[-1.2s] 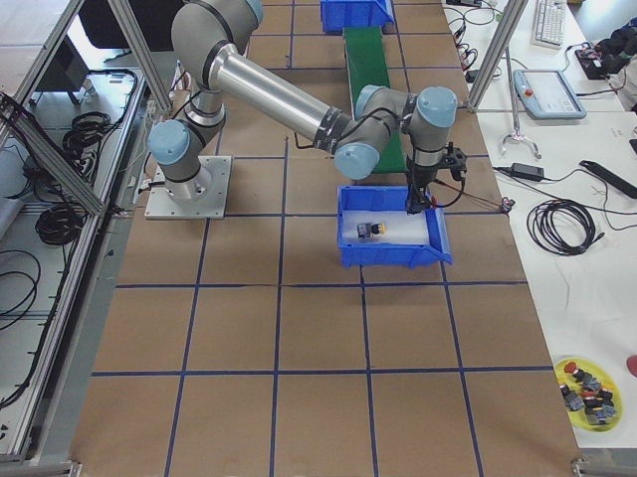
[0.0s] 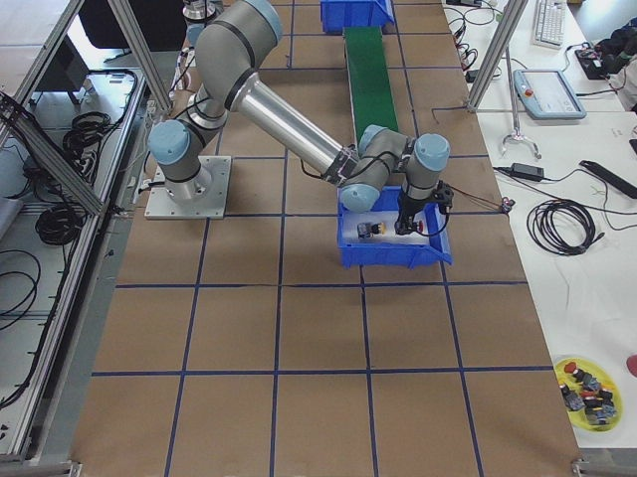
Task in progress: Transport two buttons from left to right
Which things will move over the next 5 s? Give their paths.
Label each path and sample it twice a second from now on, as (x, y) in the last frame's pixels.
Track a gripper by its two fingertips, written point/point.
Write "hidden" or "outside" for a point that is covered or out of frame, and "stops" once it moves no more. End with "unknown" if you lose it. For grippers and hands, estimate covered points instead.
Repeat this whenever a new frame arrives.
robot's right gripper: (401, 223)/(401, 234) (400, 225)/(400, 236) (403, 212)/(404, 236) (410, 192)/(412, 218) (400, 132)/(403, 158) (375, 70)/(377, 93) (352, 45)/(353, 65) (331, 53)/(331, 73) (331, 56)/(329, 77) (331, 51)/(330, 72) (330, 51)/(330, 72)

